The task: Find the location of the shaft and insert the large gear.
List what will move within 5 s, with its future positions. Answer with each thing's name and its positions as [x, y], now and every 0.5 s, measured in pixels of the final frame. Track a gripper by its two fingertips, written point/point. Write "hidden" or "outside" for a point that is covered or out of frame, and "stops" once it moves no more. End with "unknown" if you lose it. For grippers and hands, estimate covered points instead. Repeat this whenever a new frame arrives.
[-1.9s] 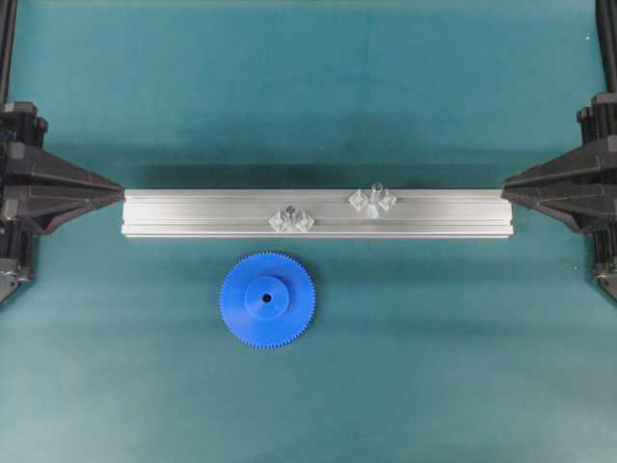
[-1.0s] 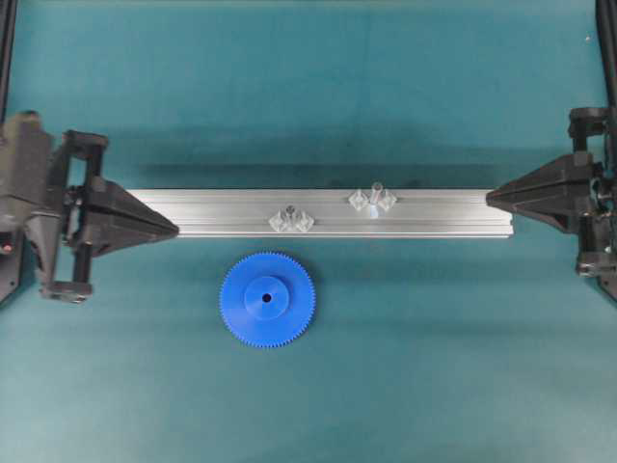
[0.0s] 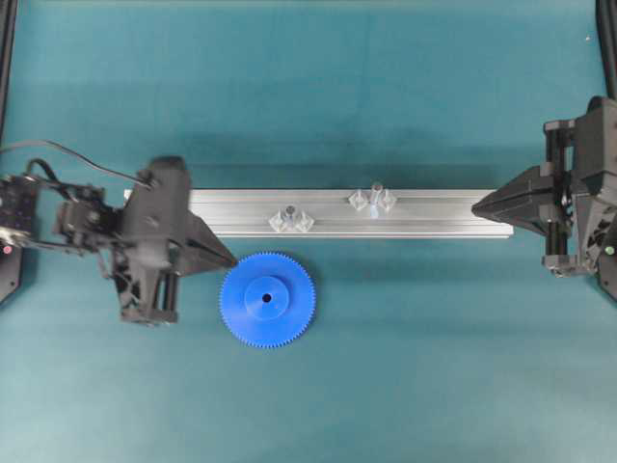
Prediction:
left gripper: [236, 259]/[236, 265] [247, 261]/[244, 279] [258, 262]/[253, 292] [267, 263]/[260, 304] [268, 267]/[261, 312] [270, 271]/[263, 319] [270, 268]/[263, 317] [270, 270]/[264, 320] [269, 274]/[265, 322] stops
right gripper: [472, 206]/[472, 212] [473, 204]/[473, 210] [474, 202]/[474, 208] [475, 200]/[475, 206] [476, 200]/[476, 205] [476, 199]/[476, 205] [481, 198]/[481, 204] [485, 199]/[485, 204] stops

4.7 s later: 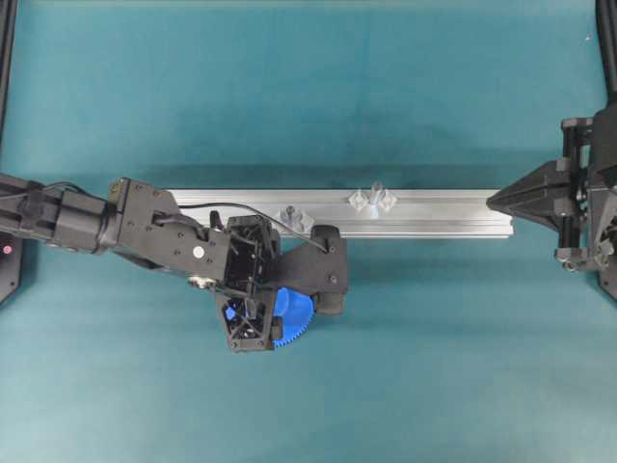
large blue gear: [267, 299] [267, 299] [267, 299] [267, 298] [266, 296] [281, 283] [300, 267] [321, 244] [343, 214] [378, 191] [393, 192]
left gripper: [269, 276]/[265, 322] [269, 276]/[265, 322] [269, 277]/[265, 321] [269, 275]/[265, 320] [269, 273]/[264, 319] [284, 260]/[279, 306] [302, 244]/[297, 290] [323, 220]/[317, 267] [345, 191]/[339, 238] [382, 168]/[374, 215] [397, 169]/[389, 215]

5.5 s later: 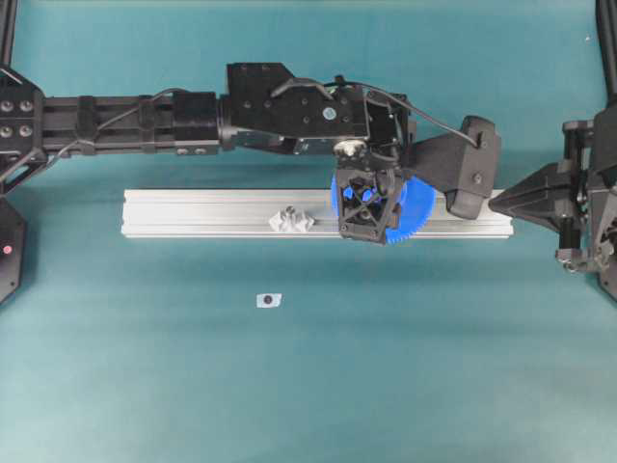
large blue gear: [383, 191] [381, 186] [380, 180] [379, 175] [376, 179] [376, 181] stops
left gripper: [386, 168]/[379, 214] [384, 162]/[378, 209] [383, 157]/[377, 203] [382, 152]/[376, 198] [379, 155]/[373, 202] [379, 158]/[372, 204] stops

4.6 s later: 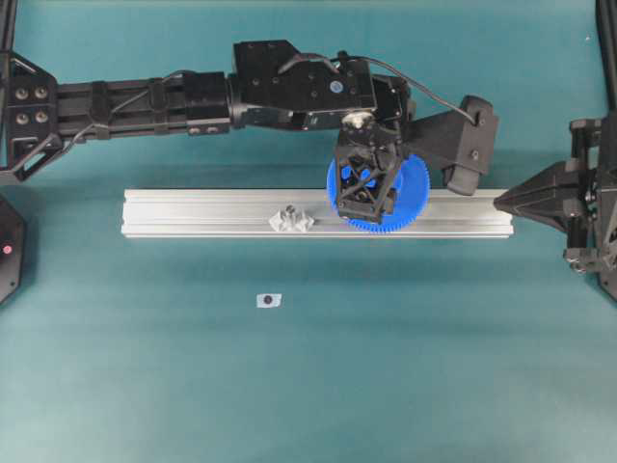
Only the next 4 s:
left gripper: [382, 159]/[373, 205] [381, 162]/[372, 209] [380, 165]/[371, 212] [379, 166]/[370, 214] [379, 164]/[371, 215] [378, 161]/[371, 216] [378, 158]/[371, 216] stops

